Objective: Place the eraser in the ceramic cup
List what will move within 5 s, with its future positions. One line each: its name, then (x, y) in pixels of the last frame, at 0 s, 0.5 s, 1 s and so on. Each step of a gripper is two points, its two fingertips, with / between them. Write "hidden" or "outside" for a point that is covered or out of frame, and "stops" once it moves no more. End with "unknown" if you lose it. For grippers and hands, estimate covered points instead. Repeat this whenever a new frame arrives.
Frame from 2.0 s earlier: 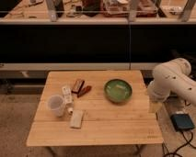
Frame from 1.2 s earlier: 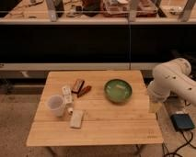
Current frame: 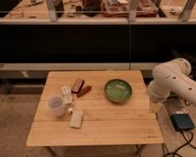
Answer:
robot's right gripper: (150, 110)/(146, 92) (146, 103)/(139, 86) (124, 87)/(113, 74) (113, 85)/(99, 74) (111, 83)/(97, 73) (98, 74)/(83, 69) (93, 72)/(78, 69) (87, 73)/(72, 72) (85, 80)/(71, 79) (84, 83)/(71, 80) (83, 85)/(71, 82)

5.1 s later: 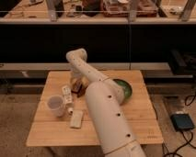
black and orange eraser: (78, 86) (77, 87) (75, 86) (74, 78) (73, 69) (66, 79) (60, 89) (56, 98) (52, 100) (54, 102) (55, 103)
robot's right gripper: (83, 86)/(71, 82) (82, 85)/(71, 82) (76, 84)/(74, 84) (75, 75)/(74, 74) (72, 63)/(71, 63) (64, 71)/(62, 70) (61, 81)/(59, 81) (53, 92)/(52, 92) (49, 96)/(47, 97) (51, 98)/(48, 98) (60, 98)/(44, 102)

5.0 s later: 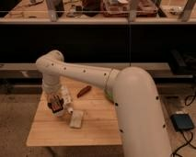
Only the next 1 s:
robot's right gripper: (60, 98)/(44, 102) (63, 95)/(40, 101) (67, 92)/(44, 97)

